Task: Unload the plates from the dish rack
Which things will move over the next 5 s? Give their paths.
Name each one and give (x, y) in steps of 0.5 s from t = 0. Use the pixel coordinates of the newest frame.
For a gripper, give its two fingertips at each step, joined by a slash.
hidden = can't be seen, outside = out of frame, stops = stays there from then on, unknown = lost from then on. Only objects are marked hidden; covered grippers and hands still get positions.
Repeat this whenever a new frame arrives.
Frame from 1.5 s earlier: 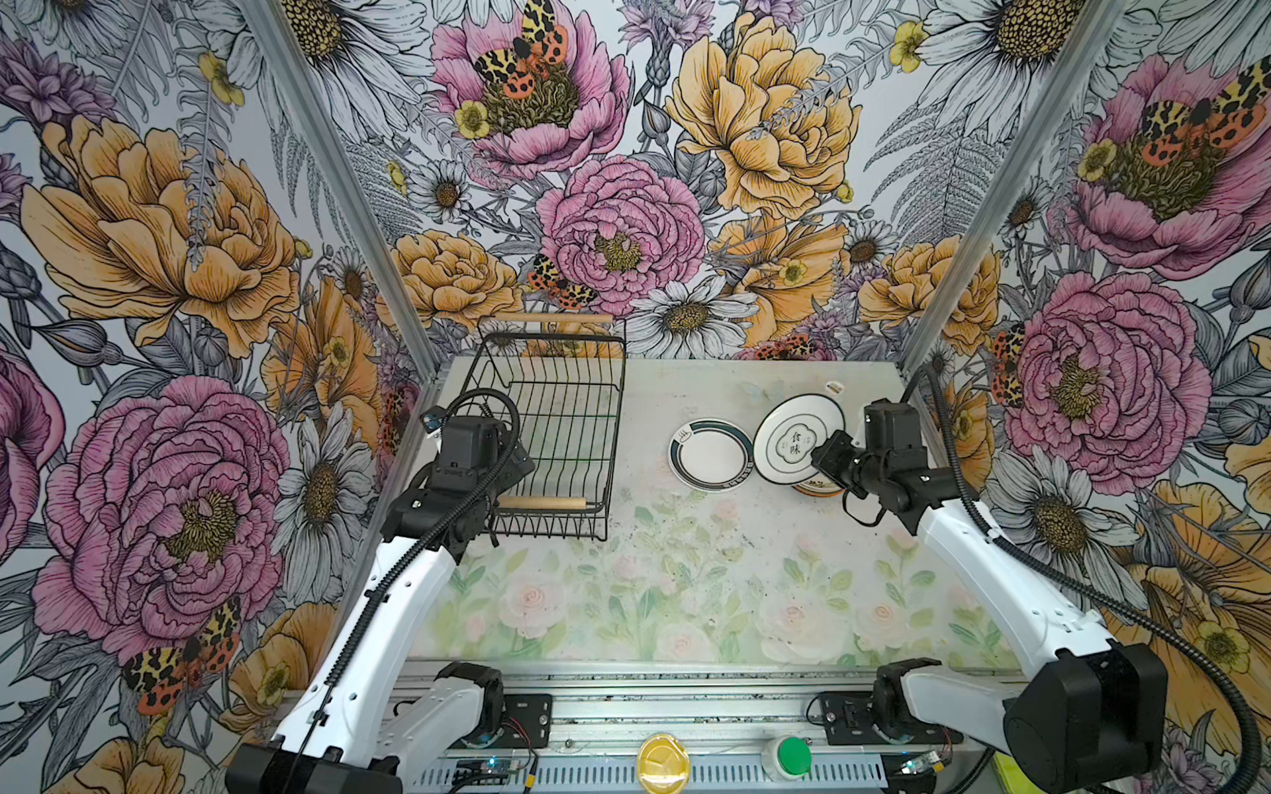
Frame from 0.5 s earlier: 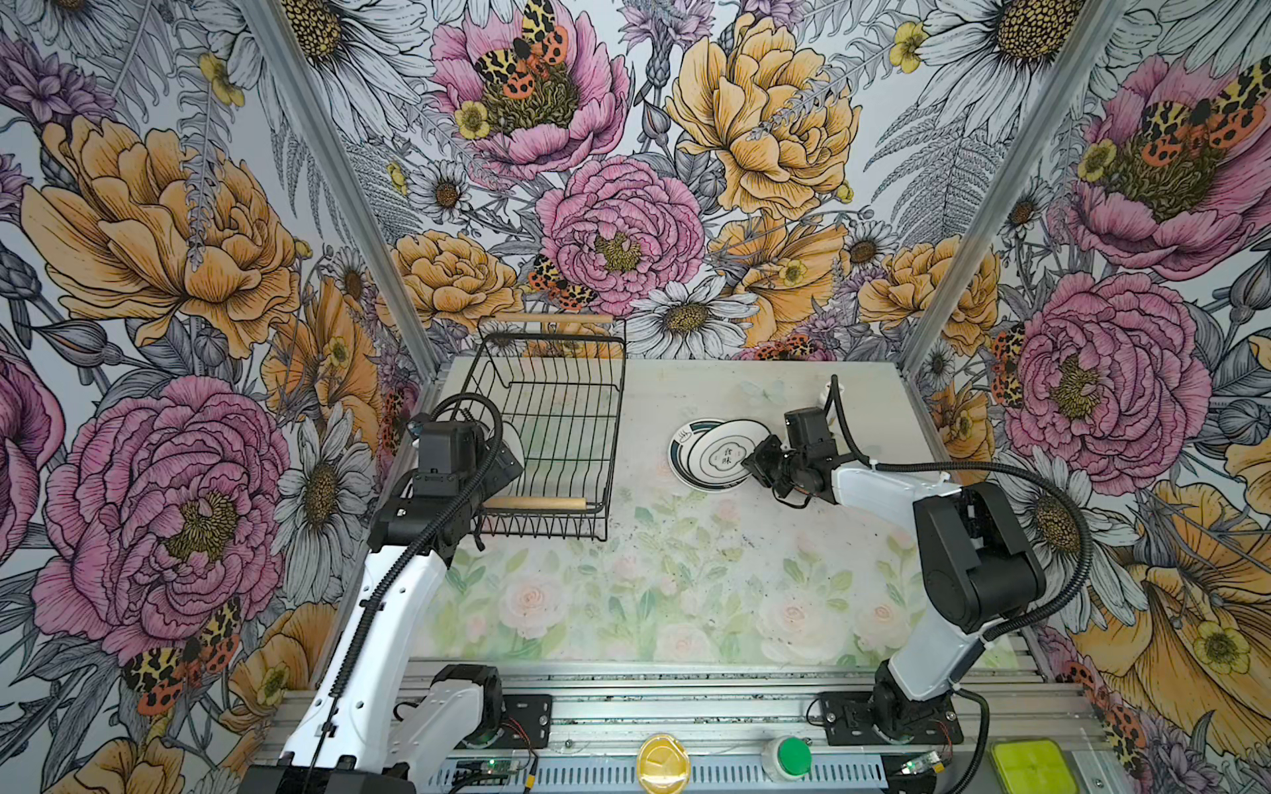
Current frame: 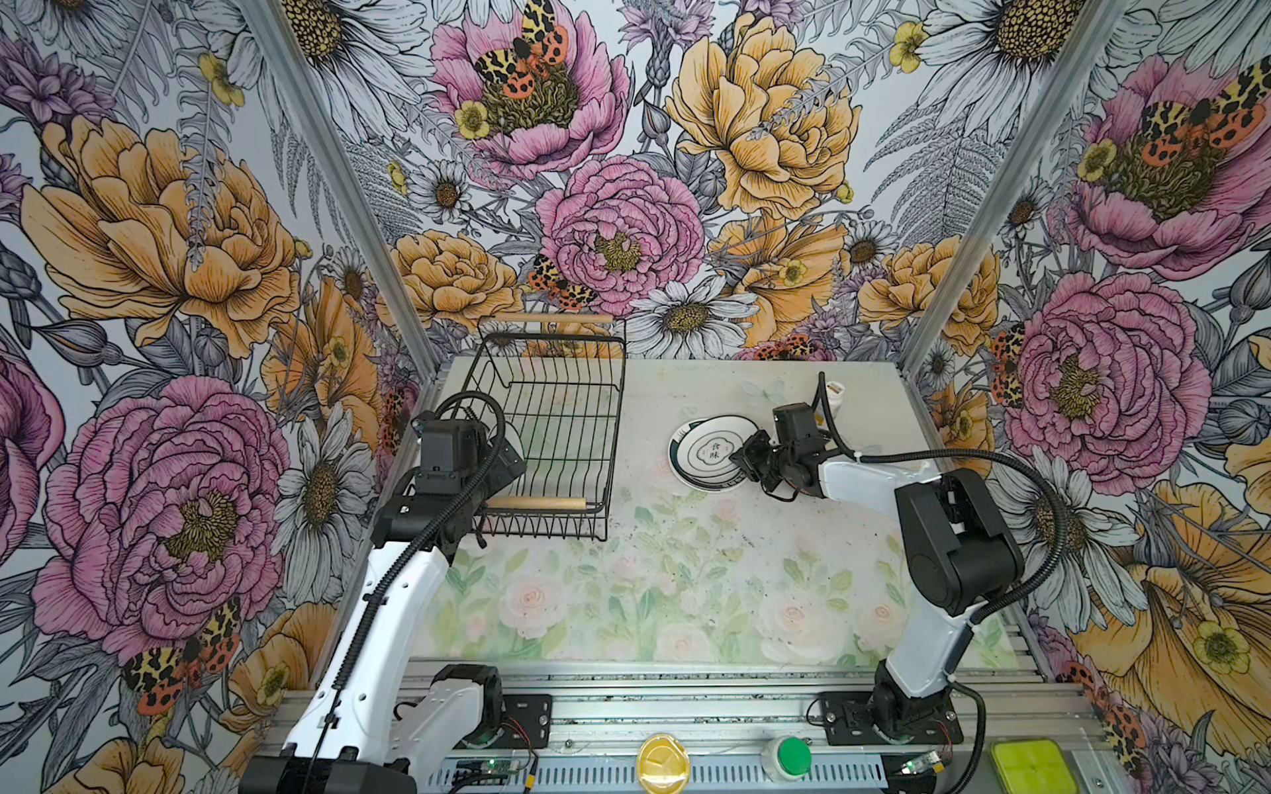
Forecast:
right gripper: (731, 457)/(737, 464) (729, 459)/(735, 467) (727, 462)/(733, 470) (725, 464)/(731, 472) (726, 466)/(732, 474) (723, 465)/(730, 474) (720, 461)/(729, 472) (720, 454)/(729, 467) (722, 446)/(729, 461) (731, 433)/(734, 450) (745, 428)/(744, 447)

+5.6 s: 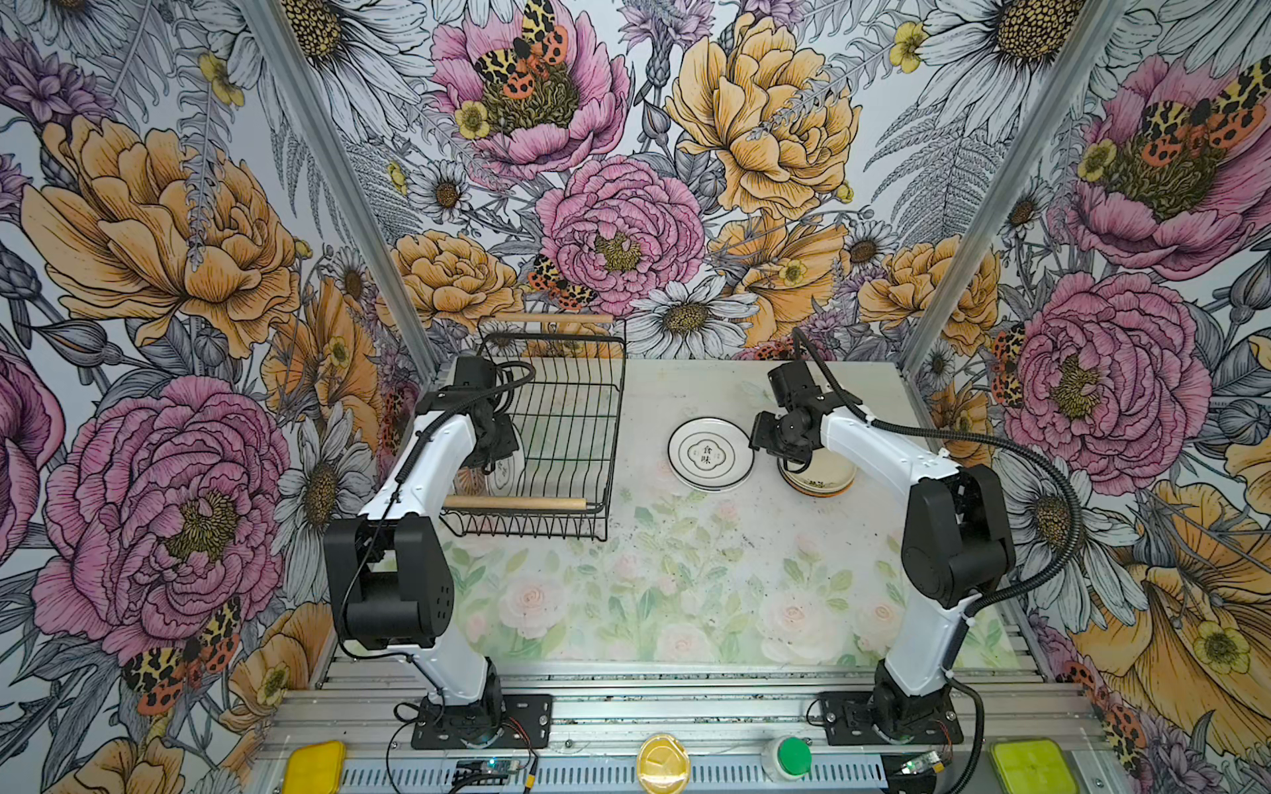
white plate with thin dark rim: (504, 459) (504, 457) (504, 461) (502, 463) (502, 464) (502, 455) (484, 406) (534, 399) (632, 408) (692, 405) (741, 405)
left gripper: (487, 457)/(510, 455) (490, 459)/(510, 457) (490, 461)/(508, 459) (493, 461)/(504, 459) (493, 461)/(502, 459) (493, 445)/(502, 443) (474, 406)/(484, 406) (513, 408)/(522, 412) (607, 416)/(602, 426) (668, 411)/(662, 421) (717, 414)/(709, 423)
right gripper: (755, 429)/(753, 449) (761, 427)/(759, 447) (765, 427)/(761, 447) (769, 427)/(765, 449) (773, 429)/(769, 451) (773, 429)/(769, 451) (787, 425)/(778, 448) (798, 430)/(790, 456) (801, 438)/(805, 473) (801, 463)/(818, 490) (799, 440)/(817, 480)

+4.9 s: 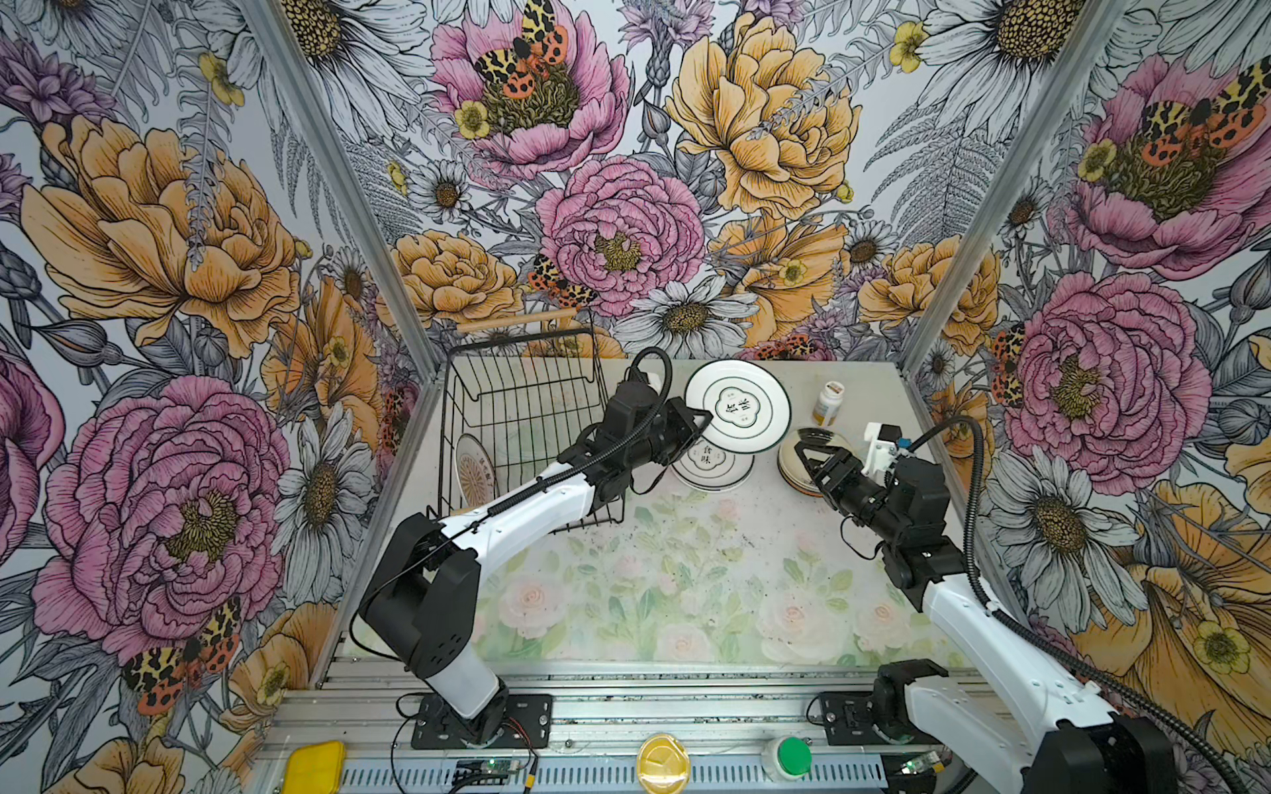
white plate with thin dark rim: (737, 405) (759, 407) (775, 410) (782, 411) (784, 412) (794, 360) (800, 391) (782, 437) (757, 466) (742, 454) (727, 451)
left gripper: (713, 413)/(705, 423) (733, 416)/(724, 424) (749, 418)/(739, 426) (756, 419)/(746, 427) (761, 411)/(750, 427) (740, 412)/(728, 425) (589, 414)/(600, 437) (504, 424)/(526, 449) (489, 433)/(511, 455) stops
right gripper: (798, 443)/(816, 482) (800, 430)/(819, 471) (797, 422)/(816, 460) (798, 421)/(811, 444) (798, 421)/(809, 437) (813, 362)/(821, 378) (820, 388)/(827, 403) (801, 435)/(807, 446) (773, 464)/(779, 472) (757, 453)/(763, 462) (743, 449)/(749, 459)

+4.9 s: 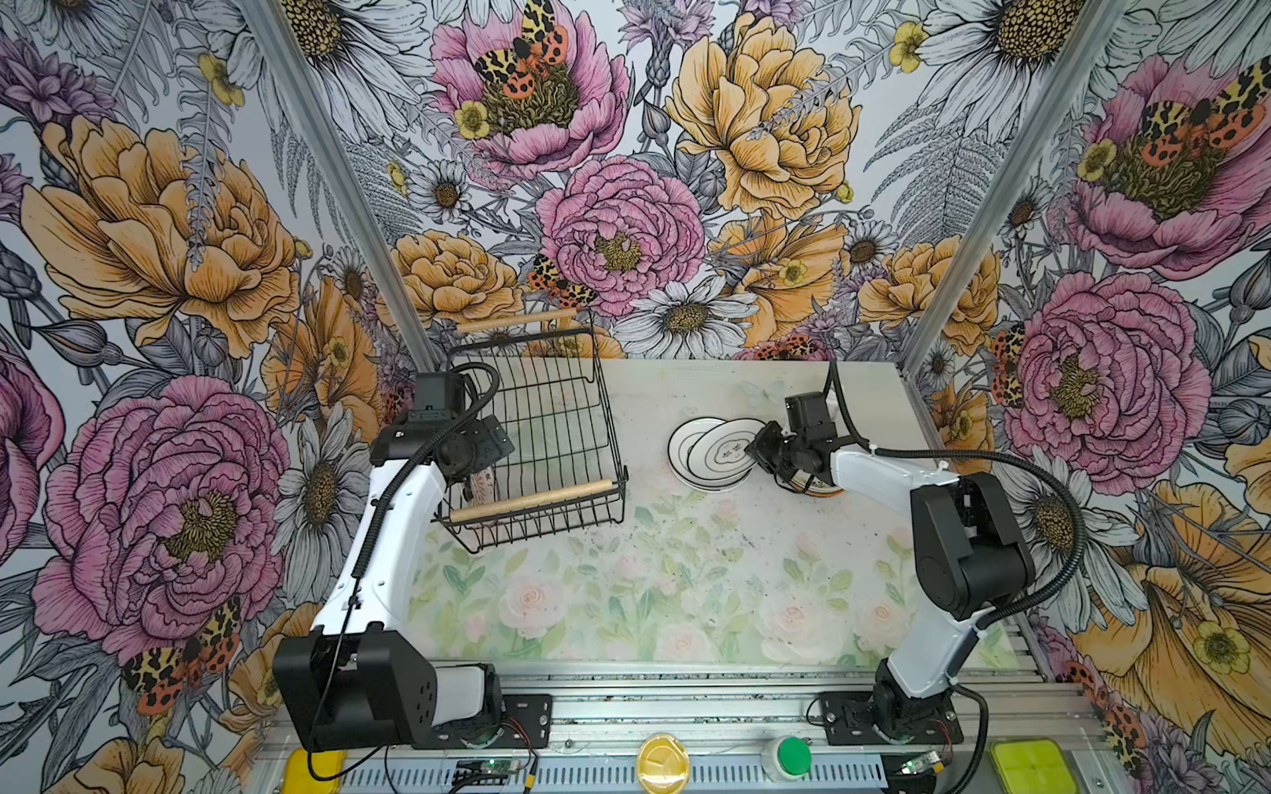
left gripper: (489, 431)/(512, 451) (489, 431)/(512, 451) (489, 431)/(512, 451) (489, 431)/(512, 451) (489, 431)/(512, 451) (489, 431)/(512, 451) (486, 432)/(509, 451) (482, 439)/(507, 452) (478, 451)/(506, 457) (474, 467)/(503, 465) (471, 472)/(499, 466)
right gripper: (745, 449)/(751, 459) (737, 452)/(743, 460) (730, 451)/(736, 459) (728, 449)/(734, 457) (728, 447)/(733, 458) (730, 442)/(728, 459) (734, 438)/(728, 459) (732, 431)/(726, 454) (735, 421)/(728, 447) (743, 422)/(735, 449) (751, 424)/(743, 452)

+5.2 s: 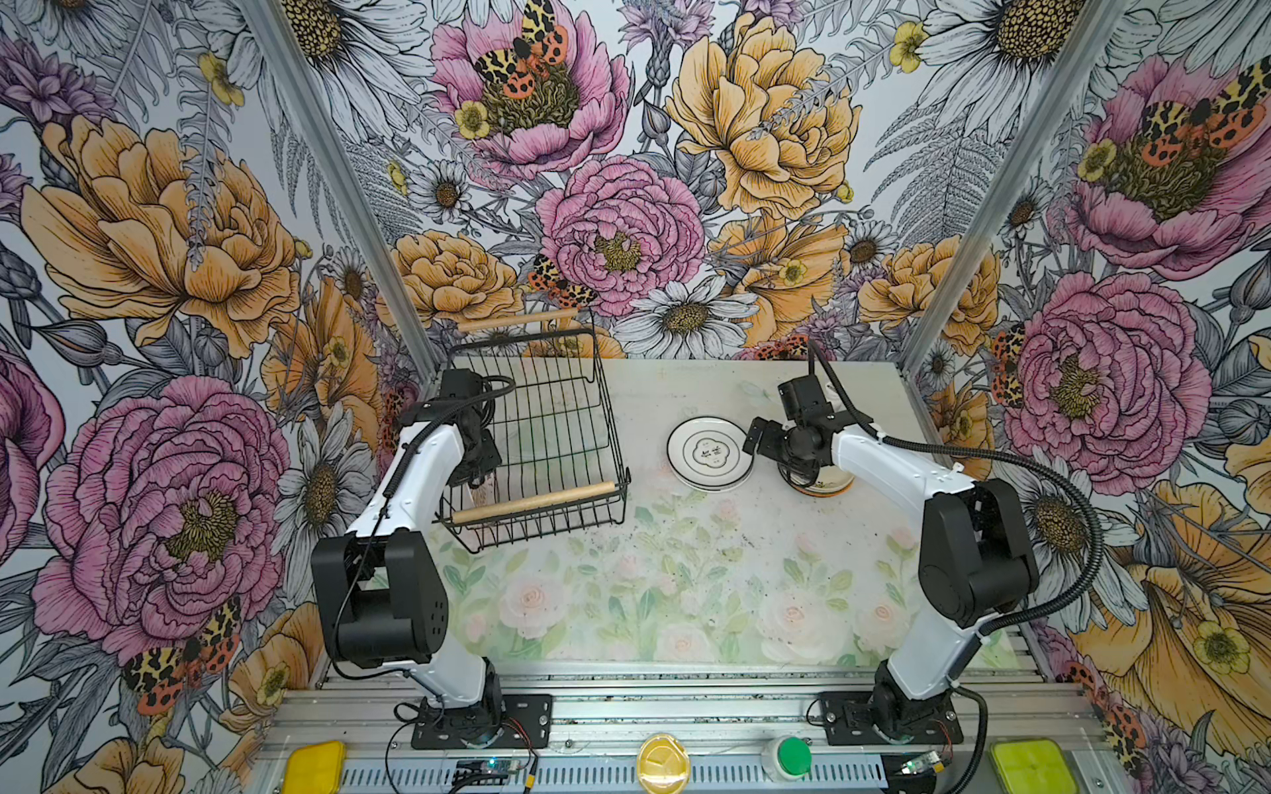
plate with orange sunburst pattern: (473, 472) (479, 472) (485, 472) (487, 471) (487, 446) (483, 396) (547, 404) (627, 401) (668, 398) (694, 402) (714, 399)
left gripper: (471, 472)/(496, 466) (475, 473)/(496, 468) (479, 474)/(495, 470) (481, 471)/(491, 469) (479, 445)/(489, 443) (472, 422)/(482, 425) (532, 435)/(538, 444) (607, 421)/(603, 432) (649, 415)/(641, 427) (674, 418)/(664, 428) (692, 414)/(682, 426)
right gripper: (755, 425)/(747, 453) (758, 424)/(749, 451) (761, 423)/(752, 449) (763, 423)/(753, 449) (764, 419)/(753, 447) (759, 417)/(768, 438) (753, 417)/(774, 446) (739, 417)/(766, 452) (723, 419)/(753, 454) (721, 414)/(747, 449) (724, 410)/(745, 439)

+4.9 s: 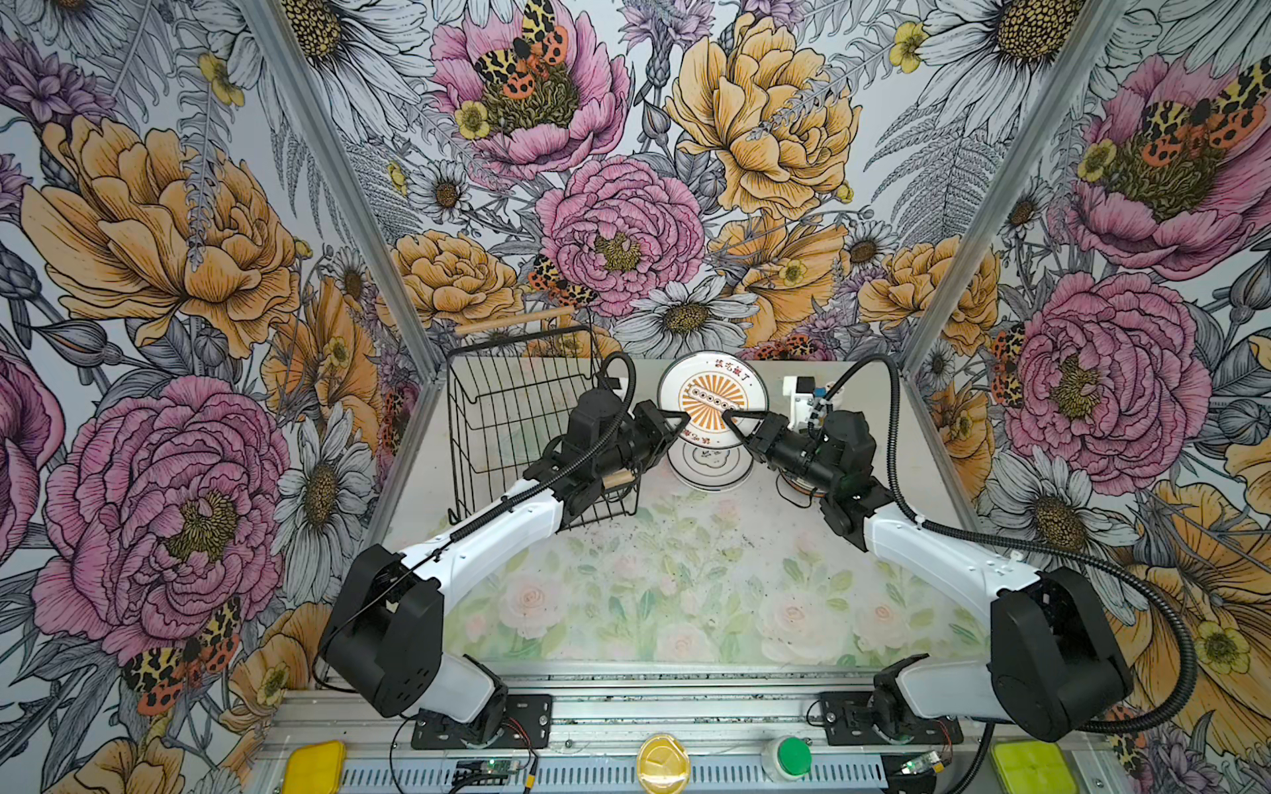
plate with orange sunburst pattern: (713, 399) (719, 397) (727, 401) (780, 364) (810, 404) (788, 446) (760, 451) (739, 448) (723, 448) (716, 449) (712, 449)
left gripper: (689, 415)/(679, 427) (703, 413)/(691, 425) (707, 417)/(695, 427) (566, 399)/(586, 406) (492, 406)/(519, 416) (485, 421)/(509, 438) (488, 425)/(512, 444) (492, 425)/(516, 445) stops
right gripper: (723, 411)/(745, 443) (731, 407)/(745, 427) (741, 411)/(751, 427) (794, 374)/(801, 390) (821, 414)/(822, 430) (795, 457)/(800, 466) (768, 459)/(774, 467) (749, 455)/(755, 463) (731, 454)/(737, 462) (720, 455)/(726, 463) (710, 460)/(720, 468)

